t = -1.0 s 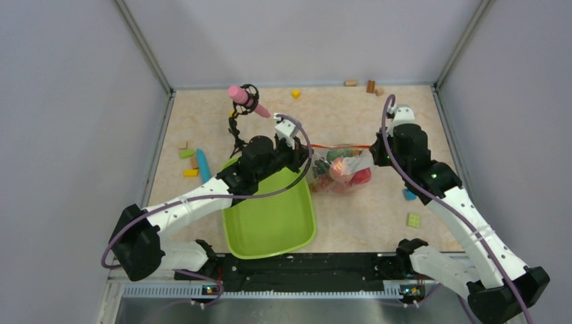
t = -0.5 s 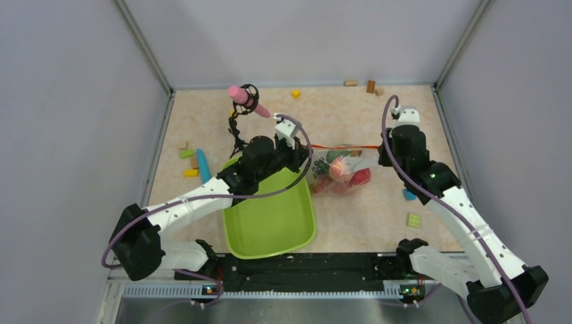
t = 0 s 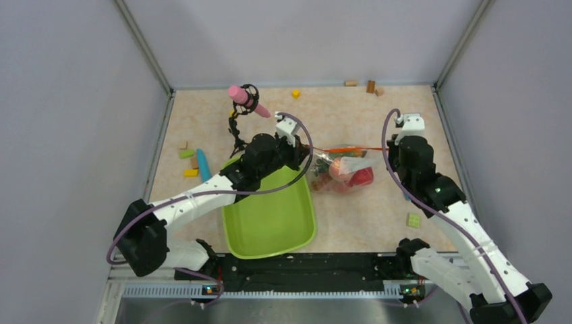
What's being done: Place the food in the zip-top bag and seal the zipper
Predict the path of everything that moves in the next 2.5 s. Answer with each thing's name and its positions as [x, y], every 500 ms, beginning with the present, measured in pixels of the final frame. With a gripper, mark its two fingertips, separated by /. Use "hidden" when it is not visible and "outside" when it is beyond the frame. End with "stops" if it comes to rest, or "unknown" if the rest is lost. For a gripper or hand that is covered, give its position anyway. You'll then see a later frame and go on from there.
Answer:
clear zip-top bag of toy food: [344, 170] [347, 172] [352, 179] [363, 170] [369, 171] [369, 171]
robot's left gripper: [309, 148]/[309, 148] [308, 146]/[308, 146] [312, 150]/[320, 154] [299, 141]/[319, 149] [286, 150]/[308, 156] [271, 152]/[295, 156]
robot's right gripper: [395, 150]/[396, 150] [394, 153]/[395, 153] [400, 164]/[401, 165] [412, 163]/[413, 163] [419, 171]/[435, 179] [416, 157]/[443, 174]

